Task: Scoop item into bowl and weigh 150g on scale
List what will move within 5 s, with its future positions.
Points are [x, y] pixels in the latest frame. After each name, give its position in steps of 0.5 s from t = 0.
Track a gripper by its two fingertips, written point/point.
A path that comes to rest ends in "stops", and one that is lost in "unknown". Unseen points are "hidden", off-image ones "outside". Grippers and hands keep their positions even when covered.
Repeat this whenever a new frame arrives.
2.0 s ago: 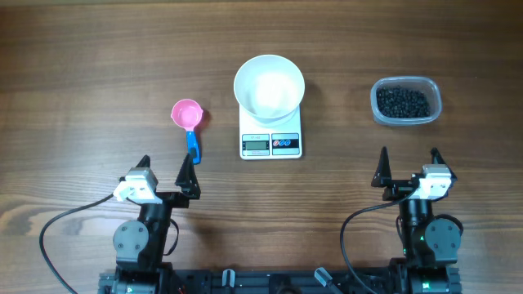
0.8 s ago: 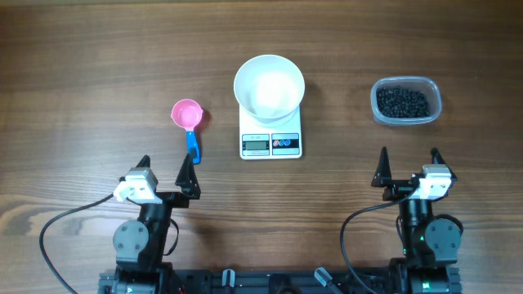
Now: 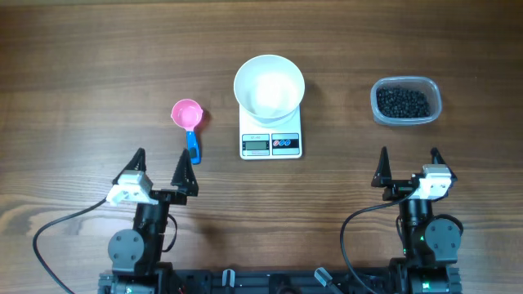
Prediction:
pink scoop with blue handle: [189, 126] [189, 126] [189, 126] [189, 126] [189, 126] [189, 126] [190, 125] [191, 125] [190, 124] [189, 122] [180, 102]
robot's left gripper: [141, 150]/[183, 151] [106, 136]/[161, 139] [155, 110]/[197, 102] [174, 145]/[208, 131] [176, 137]/[204, 128] [182, 135]/[201, 130] [177, 135]/[207, 127] [186, 131]/[198, 128] [183, 132]/[194, 130] [185, 132]/[190, 131] [176, 107]/[182, 105]

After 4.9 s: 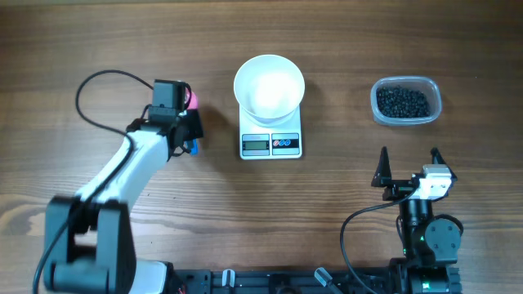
pink scoop with blue handle: [186, 113] [159, 59] [168, 64] [182, 64] [196, 64] [208, 65] [217, 68] [225, 72] [230, 73] [233, 72] [236, 73]
robot's left gripper: [181, 120]/[187, 119] [166, 68]/[170, 64] [178, 68]/[178, 62] [196, 64]/[196, 58] [210, 66]/[209, 60] [222, 72]/[222, 66] [237, 81]/[236, 75] [238, 83]/[238, 77] [239, 80]/[239, 74] [244, 80]/[244, 74] [246, 82]/[246, 75]
robot's right gripper: [385, 149]/[432, 149] [385, 149]/[432, 149] [387, 147]/[432, 149] [402, 97]/[451, 95] [339, 50]/[358, 47] [265, 79]/[275, 71] [243, 81]/[252, 76] [235, 84]/[248, 80] [237, 86]/[258, 82] [238, 89]/[251, 88] [245, 84]/[246, 84]

